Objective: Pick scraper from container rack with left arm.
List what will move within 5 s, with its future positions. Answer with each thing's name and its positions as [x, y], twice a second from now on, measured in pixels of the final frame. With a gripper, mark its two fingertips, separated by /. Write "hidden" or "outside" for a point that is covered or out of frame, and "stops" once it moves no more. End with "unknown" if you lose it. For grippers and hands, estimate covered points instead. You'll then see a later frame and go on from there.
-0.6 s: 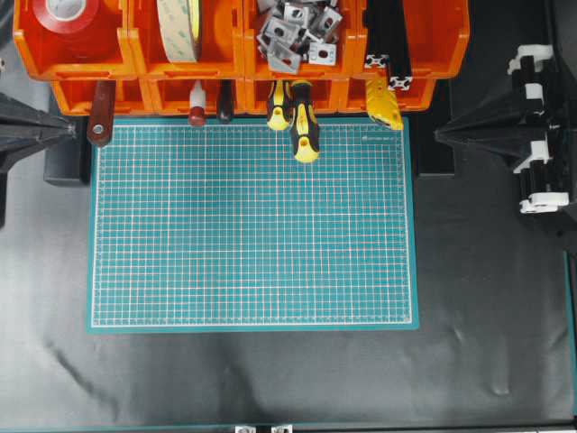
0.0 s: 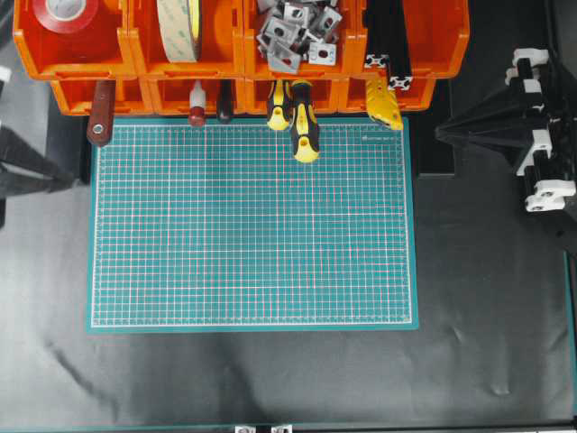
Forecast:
scraper with wooden handle: [105, 76] [105, 76] [105, 76] [105, 76] [105, 76] [105, 76] [132, 136] [167, 212] [200, 268] [229, 246] [258, 224]
robot's left gripper: [74, 176]/[73, 184] [68, 147]/[68, 154] [93, 163]/[94, 169] [94, 106]/[110, 176] [101, 95]/[116, 162] [101, 112]/[107, 141] [86, 136]/[89, 157] [36, 183]/[42, 207] [200, 299]/[196, 318] [264, 222]/[258, 239] [271, 216]/[265, 233]
robot's right gripper: [439, 133]/[438, 123] [440, 135]/[439, 125] [441, 135]/[440, 126] [443, 140]/[442, 130] [452, 137]/[450, 127] [454, 137]/[452, 127] [465, 135]/[463, 125] [468, 135]/[466, 125] [488, 126]/[485, 116] [491, 125]/[488, 114] [488, 128]/[485, 118]

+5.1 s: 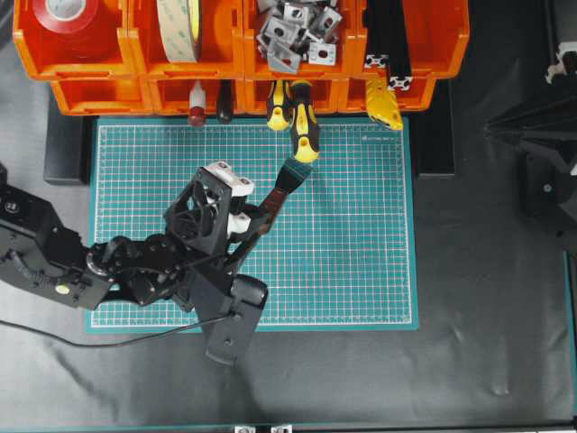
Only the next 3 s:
robot's left gripper: [271, 213]/[265, 230] [270, 193]/[256, 253] [224, 235]/[229, 300] [188, 241]/[196, 309] [105, 197]/[106, 274] [8, 126]/outside [6, 114]/outside
robot's right gripper: [488, 129]/[485, 119] [488, 132]/[485, 122] [492, 131]/[489, 121] [497, 129]/[495, 119] stops

